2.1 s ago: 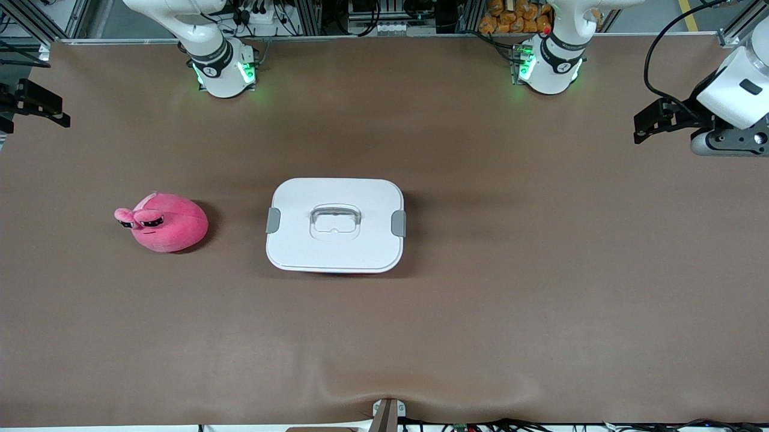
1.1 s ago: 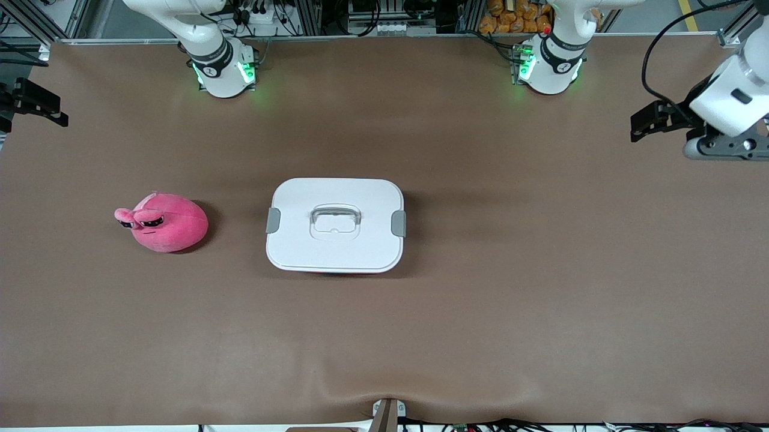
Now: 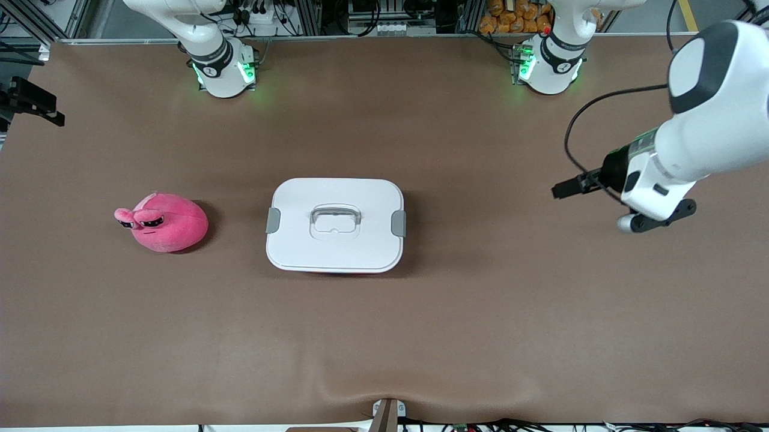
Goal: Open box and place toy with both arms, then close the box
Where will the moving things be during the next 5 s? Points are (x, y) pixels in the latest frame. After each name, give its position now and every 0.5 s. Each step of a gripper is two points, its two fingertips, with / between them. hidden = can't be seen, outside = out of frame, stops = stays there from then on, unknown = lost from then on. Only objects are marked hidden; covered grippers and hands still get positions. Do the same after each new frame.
robot's left gripper: (559, 196)/(597, 184) (532, 227)/(565, 205) (446, 218)/(473, 190) (388, 219)/(406, 187) (358, 223)/(363, 189) (341, 217)/(343, 184) (336, 216)/(337, 197) (338, 221)/(338, 202) (336, 214)/(336, 207) stops
robot's right gripper: (8, 127)/(62, 122) (8, 127)/(61, 122) (6, 130)/(60, 125) (4, 134)/(58, 129) (6, 135)/(60, 130) (10, 137)/(63, 132) (18, 145)/(69, 139) (17, 147)/(67, 143) (33, 158)/(81, 153) (51, 174)/(95, 164) (65, 186)/(104, 172)

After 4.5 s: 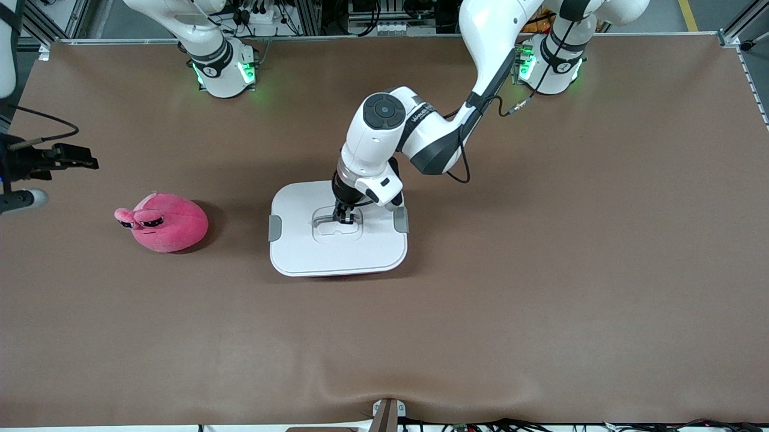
white box lid with grey handle: (339, 227) (336, 225) (333, 222) (330, 216) (362, 232) (425, 241) (492, 250) (546, 262) (555, 271) (556, 271) (574, 269)
robot's left gripper: (338, 215)/(338, 213) (336, 213)/(336, 211) (331, 210)/(331, 208) (328, 202)/(328, 199) (358, 216)/(358, 214) (420, 235)/(420, 233) (500, 237)/(500, 234) (555, 253)/(555, 250) (562, 262)/(562, 260) (559, 263)/(559, 260) (570, 260)/(570, 257)
robot's right gripper: (52, 175)/(95, 164) (65, 187)/(104, 172) (79, 206)/(111, 182) (91, 224)/(114, 193) (111, 239)/(124, 204) (133, 241)/(141, 205) (140, 242)/(144, 206) (146, 236)/(150, 201) (154, 231)/(155, 213) (146, 226)/(147, 221) (142, 215)/(143, 211)

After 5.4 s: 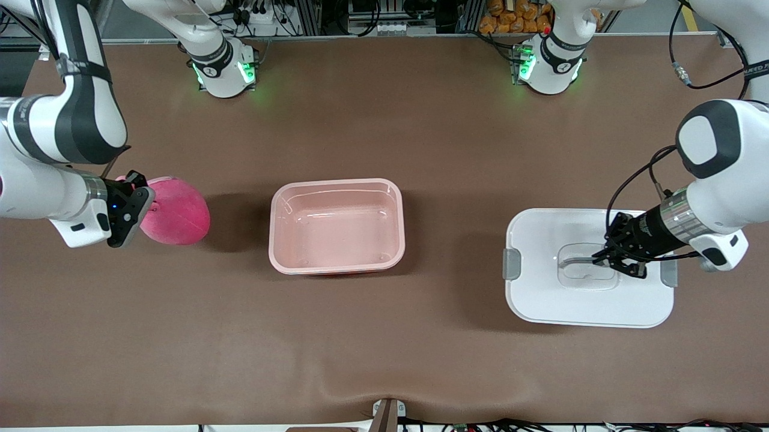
white box lid with grey handle: (590, 268) (594, 268) (582, 265) (579, 264) (577, 262) stops
pink plush toy: (169, 210) (196, 200) (223, 197) (251, 206) (278, 215) (296, 220) (307, 224) (305, 228) (308, 232) (317, 235) (327, 236)
robot's left gripper: (599, 260)/(599, 257) (602, 259)/(602, 257) (591, 257)/(591, 255) (588, 256)/(588, 253) (586, 254)/(586, 252) stops
robot's right gripper: (148, 206)/(151, 201) (175, 194)/(179, 191) (201, 190)/(205, 188) (234, 197)/(239, 195) (263, 208)/(267, 208) (291, 207)/(296, 206) (291, 218)/(296, 217) (292, 226)/(296, 226) (295, 234)/(299, 234) (310, 240)/(314, 240) (334, 242)/(338, 242)

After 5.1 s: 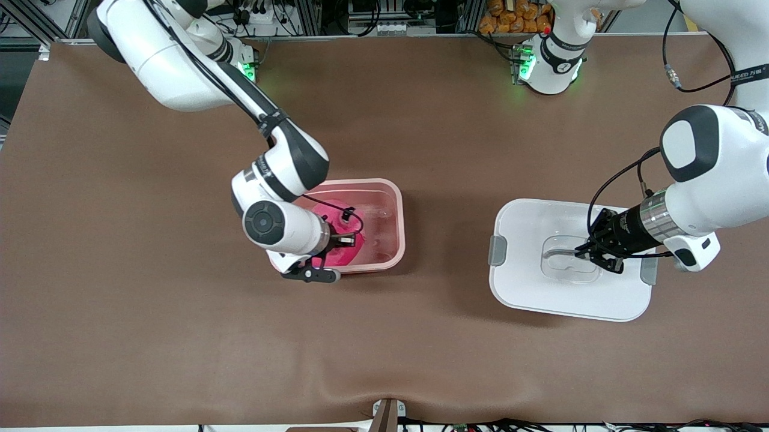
white box lid with grey handle: (572, 259) (572, 259) (572, 259) (572, 259) (572, 259) (572, 259) (536, 252) (469, 240) (416, 228) (377, 216) (346, 219)
robot's left gripper: (582, 253)/(582, 250) (582, 253)/(582, 250) (581, 253)/(581, 250) (581, 253)/(581, 250) (581, 253)/(581, 250) (582, 253)/(582, 250) (549, 246)/(549, 243) (477, 231)/(477, 228) (419, 209)/(418, 207) (375, 202)/(375, 200) (344, 206)/(344, 204)
robot's right gripper: (339, 243)/(343, 243) (360, 242)/(364, 242) (361, 244)/(367, 244) (348, 246)/(374, 248) (336, 245)/(370, 248) (319, 246)/(355, 250) (259, 240)/(298, 249) (209, 228)/(250, 240) (159, 214)/(203, 223) (123, 185)/(170, 196) (81, 158)/(130, 169)

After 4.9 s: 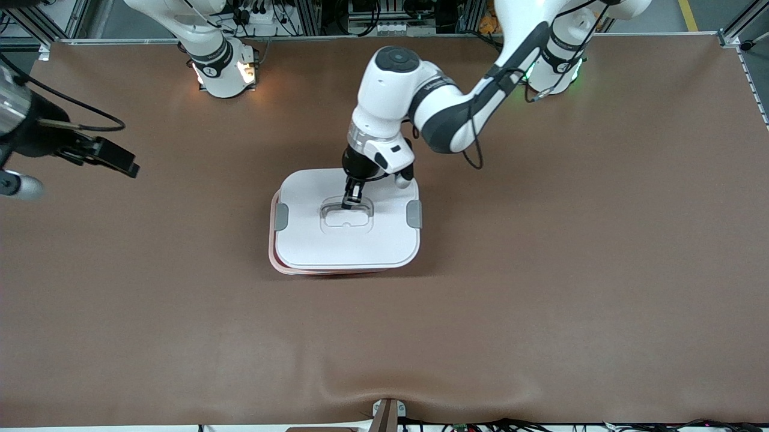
white box lid with grey handle: (347, 218) (335, 226) stops
robot's left gripper: (346, 205)/(347, 203) (333, 212)/(333, 210) stops
robot's right gripper: (86, 161)/(135, 172) (63, 156)/(113, 163) (51, 152)/(102, 157) (44, 149)/(94, 150) (33, 133)/(79, 132) (31, 133)/(79, 132) (25, 132)/(74, 131) stops

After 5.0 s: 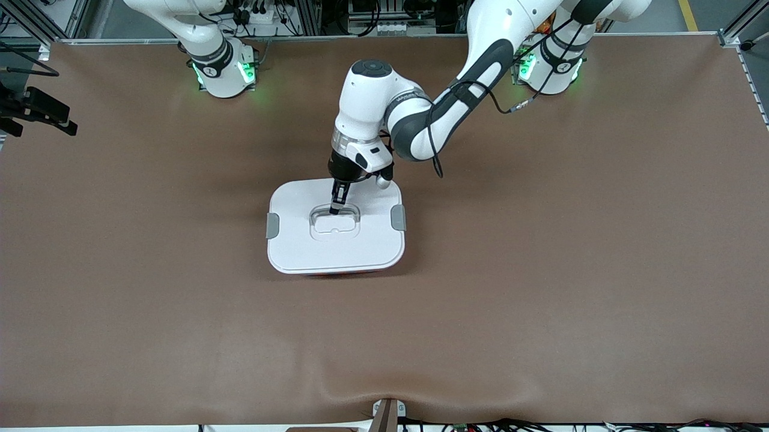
robot's left gripper: (333, 211)/(334, 209) (335, 218)/(336, 202) (335, 220)/(337, 195) (350, 225)/(350, 199) (410, 262)/(401, 233) (477, 288)/(456, 254) (522, 300)/(503, 263) (546, 288)/(538, 248) (577, 252)/(580, 216) (605, 207)/(628, 181) (622, 169)/(661, 156)

